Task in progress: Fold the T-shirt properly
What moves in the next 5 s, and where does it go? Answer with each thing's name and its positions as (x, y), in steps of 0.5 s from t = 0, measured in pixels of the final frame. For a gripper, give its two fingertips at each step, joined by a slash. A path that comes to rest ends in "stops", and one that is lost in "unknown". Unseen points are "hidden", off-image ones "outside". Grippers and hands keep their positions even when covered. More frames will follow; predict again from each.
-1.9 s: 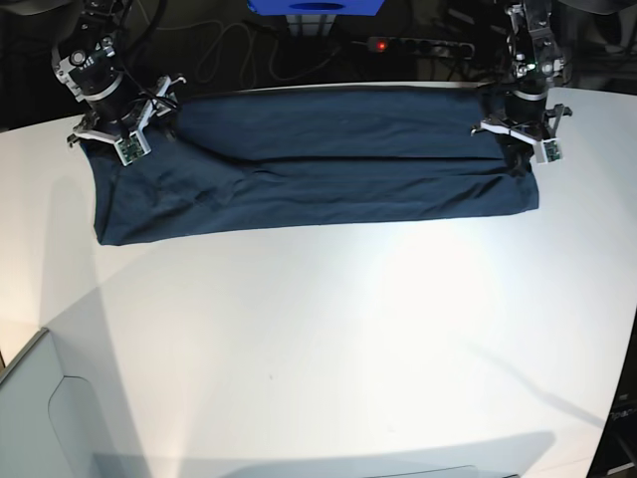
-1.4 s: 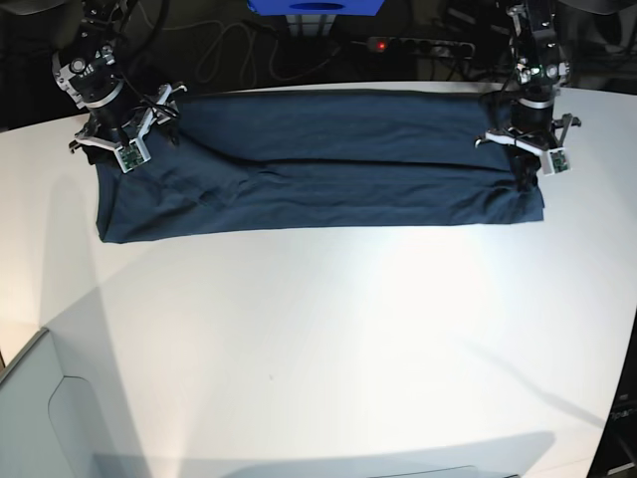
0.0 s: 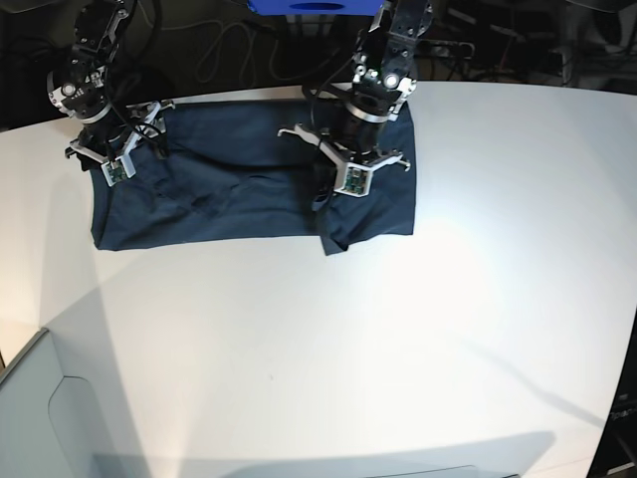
dark blue T-shirt: (255, 171) (250, 172) (245, 172) stops
robot's left gripper: (337, 206)/(333, 206) (300, 204)/(296, 203) (292, 216)/(288, 215) (279, 211)/(275, 210) (279, 218)/(253, 207) (341, 205)/(315, 198) (256, 179)/(235, 164) (302, 213)/(276, 200) (279, 200)/(257, 188) (232, 218)/(210, 201) (402, 209)/(376, 202)
robot's right gripper: (152, 165)/(117, 177) (152, 164)/(117, 177) (152, 165)/(117, 177) (152, 165)/(117, 178) (152, 165)/(117, 178) (152, 165)/(116, 178) (151, 167)/(116, 179) (151, 166)/(116, 179) (152, 166)/(116, 179) (145, 175)/(108, 189) (114, 195)/(73, 201)

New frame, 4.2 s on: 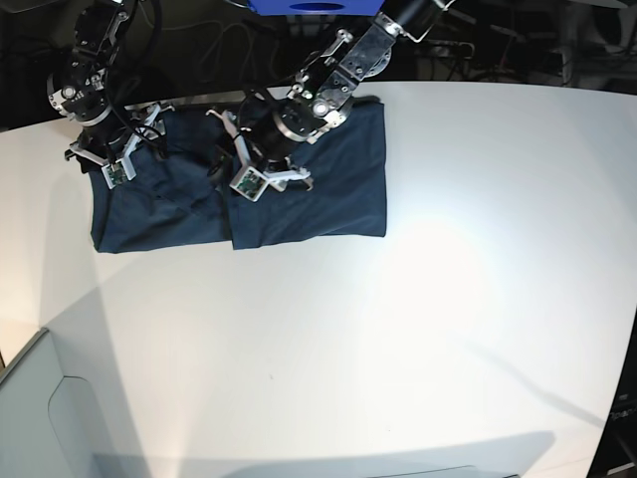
dark blue T-shirt: (240, 173) (240, 173) (240, 173) (242, 175) (242, 177) (235, 176) (281, 177) (310, 172) stops
robot's left gripper: (248, 205)/(226, 190) (302, 217)/(277, 202) (425, 208)/(400, 205) (449, 200)/(425, 201) (450, 198)/(426, 198) (444, 193)/(421, 194) (431, 195)/(408, 195) (431, 194)/(408, 194) (431, 192)/(408, 192) (435, 188)/(411, 188) (538, 183)/(515, 188)
robot's right gripper: (152, 166)/(116, 179) (136, 191)/(96, 204) (118, 187)/(77, 189) (124, 188)/(84, 190) (119, 198)/(116, 198) (116, 203)/(113, 204) (223, 217)/(220, 219) (330, 185)/(328, 189) (349, 173)/(347, 176) (352, 163)/(331, 193) (292, 195)/(272, 215)

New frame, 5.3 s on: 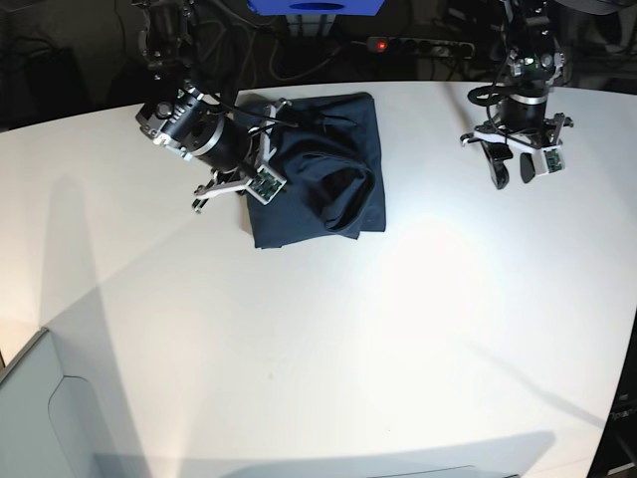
dark blue T-shirt: (313, 169) (317, 168) (319, 166) (320, 165) (318, 166) (310, 170) (302, 176) (296, 178) (273, 183) (248, 183) (247, 185)
robot's left gripper: (536, 184)/(512, 189) (536, 183)/(513, 189) (549, 178)/(526, 184) (549, 176)/(518, 185) (526, 159)/(496, 167) (502, 159)/(471, 165) (420, 185)/(387, 188) (385, 186)/(353, 186) (342, 195)/(338, 195) (295, 235)/(292, 232) (280, 270)/(272, 248)
robot's right gripper: (277, 198)/(276, 199) (344, 139)/(344, 140) (328, 152)/(327, 153) (285, 202)/(285, 203) (280, 229)/(268, 240) (217, 258)/(204, 265) (208, 233)/(183, 246) (208, 209)/(182, 223) (176, 213)/(147, 226) (116, 181)/(88, 187) (106, 162)/(79, 166)

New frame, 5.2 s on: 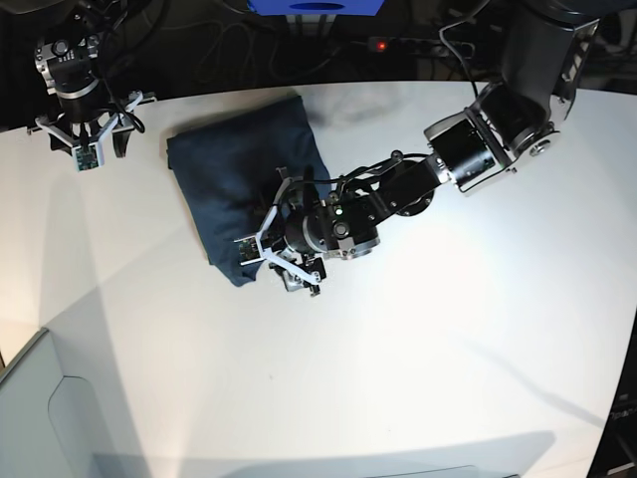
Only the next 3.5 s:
dark blue T-shirt: (250, 185) (253, 182) (257, 179) (261, 176) (256, 172) stops
robot's left gripper: (281, 279)/(265, 234) (332, 314)/(296, 266) (542, 256)/(491, 257) (563, 201)/(516, 210) (551, 173)/(545, 175) (535, 74)/(535, 74) (457, 12)/(457, 12) (425, 3)/(425, 3)
robot's right gripper: (108, 162)/(80, 166) (140, 189)/(112, 195) (177, 186)/(176, 187) (188, 153)/(187, 154) (167, 156)/(166, 156) (154, 68)/(153, 68) (197, 22)/(196, 22) (203, 15)/(202, 15)

